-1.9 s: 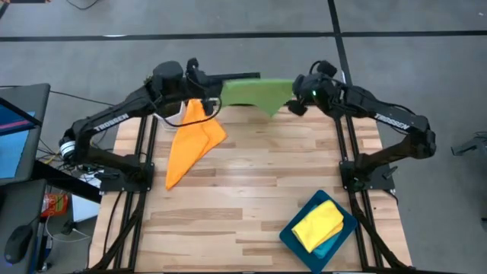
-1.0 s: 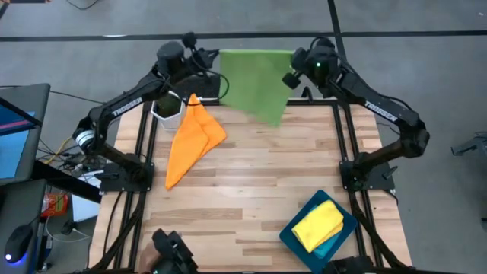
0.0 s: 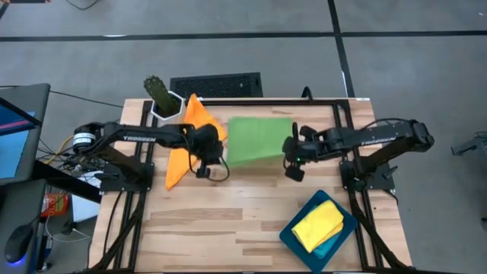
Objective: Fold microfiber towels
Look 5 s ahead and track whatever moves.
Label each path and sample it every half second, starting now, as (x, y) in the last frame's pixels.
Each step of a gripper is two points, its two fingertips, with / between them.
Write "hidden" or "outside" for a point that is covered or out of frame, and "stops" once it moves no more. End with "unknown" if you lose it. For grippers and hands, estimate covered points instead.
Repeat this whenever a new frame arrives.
robot's left gripper: (218, 164)/(218, 164) (221, 167)/(221, 167) (221, 152)/(221, 153) (223, 134)/(223, 134) (222, 135)/(222, 135) (244, 139)/(244, 140) (251, 144)/(249, 150) (250, 147)/(248, 150) (249, 144)/(248, 148) (253, 145)/(251, 148) (249, 146)/(247, 149)
robot's right gripper: (290, 154)/(290, 154) (295, 165)/(295, 164) (296, 155)/(296, 154) (295, 133)/(295, 133) (296, 129)/(297, 129) (294, 130)/(294, 130) stops

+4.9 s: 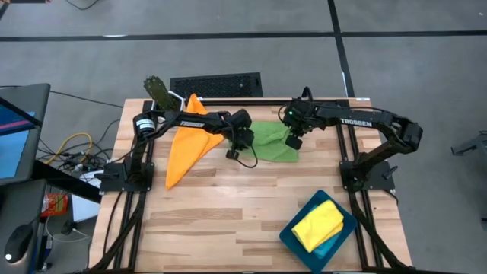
green microfiber towel: (264, 141) (264, 141) (264, 141) (264, 141) (264, 141) (264, 141) (264, 141) (263, 138) (260, 149) (255, 156) (253, 158)
robot's left gripper: (249, 145)/(248, 148) (249, 144)/(248, 147) (249, 143)/(249, 143) (248, 148)/(247, 149) (249, 144)/(247, 151) (249, 143)/(248, 147) (248, 145)/(248, 145) (244, 141)/(244, 141) (247, 150)/(247, 150) (245, 145)/(245, 148) (242, 158)/(241, 164)
robot's right gripper: (292, 130)/(292, 130) (291, 129)/(291, 129) (291, 129)/(291, 129) (291, 129)/(291, 129) (291, 130)/(291, 129) (291, 130)/(291, 129) (291, 130)/(291, 129) (291, 127)/(291, 127) (288, 139)/(288, 138) (284, 149)/(284, 149) (284, 149)/(284, 149)

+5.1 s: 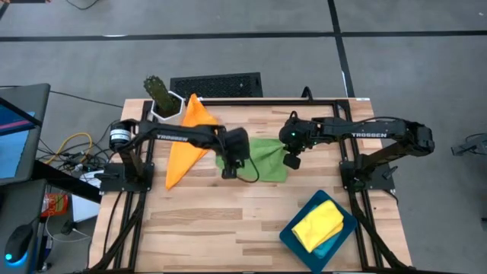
green microfiber towel: (253, 158) (253, 158) (253, 158) (253, 158) (253, 158) (255, 151) (259, 134) (263, 117) (265, 115) (266, 123) (267, 131)
robot's left gripper: (242, 160)/(241, 166) (239, 160)/(238, 167) (240, 157)/(240, 164) (239, 155)/(239, 158) (241, 152)/(241, 152) (237, 134)/(237, 134) (224, 56)/(224, 56) (226, 87)/(226, 87) (224, 155)/(224, 155) (228, 158)/(228, 158) (232, 128)/(232, 128)
robot's right gripper: (284, 149)/(284, 148) (284, 148)/(284, 147) (284, 147)/(284, 146) (284, 147)/(285, 146) (284, 147)/(285, 146) (283, 139)/(283, 139) (305, 59)/(305, 59) (296, 91)/(297, 91) (294, 153)/(294, 153) (296, 153)/(296, 153) (296, 130)/(296, 129)

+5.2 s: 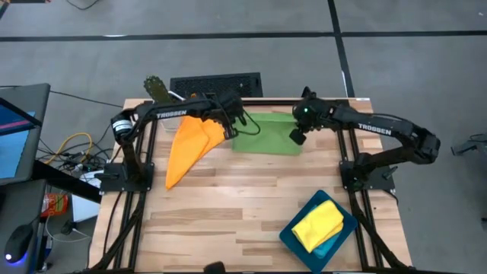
green microfiber towel: (267, 134) (266, 133) (266, 132) (265, 132) (265, 132) (264, 139) (257, 154) (252, 157) stops
robot's left gripper: (232, 119)/(232, 119) (230, 118)/(230, 118) (232, 115)/(232, 117) (235, 117)/(237, 122) (238, 141)/(239, 143) (232, 156)/(233, 157) (223, 169)/(224, 170) (239, 150)/(239, 151) (242, 147)/(242, 147) stops
robot's right gripper: (296, 124)/(296, 123) (290, 124)/(290, 123) (290, 124)/(292, 121) (291, 115)/(296, 109) (290, 143)/(292, 139) (293, 160)/(294, 157) (297, 177)/(298, 175) (279, 151)/(281, 149) (264, 144)/(265, 143) (254, 139)/(254, 138) (251, 137)/(251, 137)

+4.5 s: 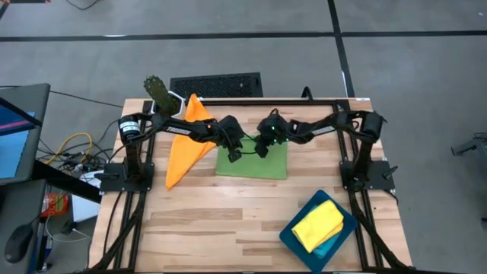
green microfiber towel: (252, 157) (252, 157) (252, 157) (252, 156) (253, 156) (253, 155) (255, 161) (256, 167) (258, 171) stops
robot's left gripper: (241, 146)/(242, 146) (241, 143)/(241, 143) (239, 133)/(239, 133) (244, 137)/(244, 137) (247, 157)/(247, 157) (248, 158)/(248, 158) (248, 170)/(248, 170) (250, 173)/(250, 173) (250, 174)/(250, 174) stops
robot's right gripper: (254, 139)/(254, 138) (251, 137)/(251, 137) (252, 151)/(252, 150) (252, 149)/(252, 148) (253, 142)/(253, 141) (253, 142)/(253, 141) (255, 135)/(255, 135) (245, 150)/(245, 150) (249, 138)/(249, 138) (244, 155)/(244, 155) (244, 157)/(244, 156)

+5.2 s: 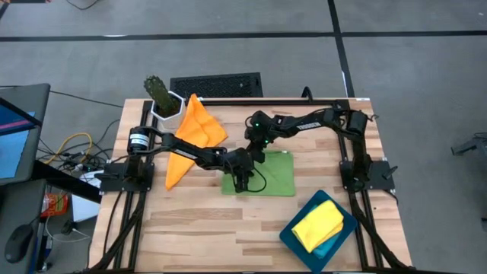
green microfiber towel: (258, 173) (259, 177) (255, 178) (253, 178) (252, 177) (254, 175) (254, 173) (253, 158) (253, 148) stops
robot's left gripper: (251, 177)/(251, 178) (252, 180)/(252, 180) (248, 158)/(248, 159) (238, 159)/(238, 159) (232, 151)/(232, 151) (239, 165)/(239, 165) (234, 190)/(234, 190) (230, 162)/(230, 162) (239, 154)/(239, 154) (237, 166)/(237, 166) (239, 167)/(239, 167)
robot's right gripper: (246, 151)/(246, 151) (251, 133)/(251, 133) (259, 159)/(259, 159) (257, 179)/(257, 179) (257, 181)/(257, 181) (257, 180)/(257, 180) (268, 195)/(268, 195) (263, 174)/(263, 173) (276, 164)/(277, 163) (284, 167)/(285, 166) (280, 171)/(281, 166)

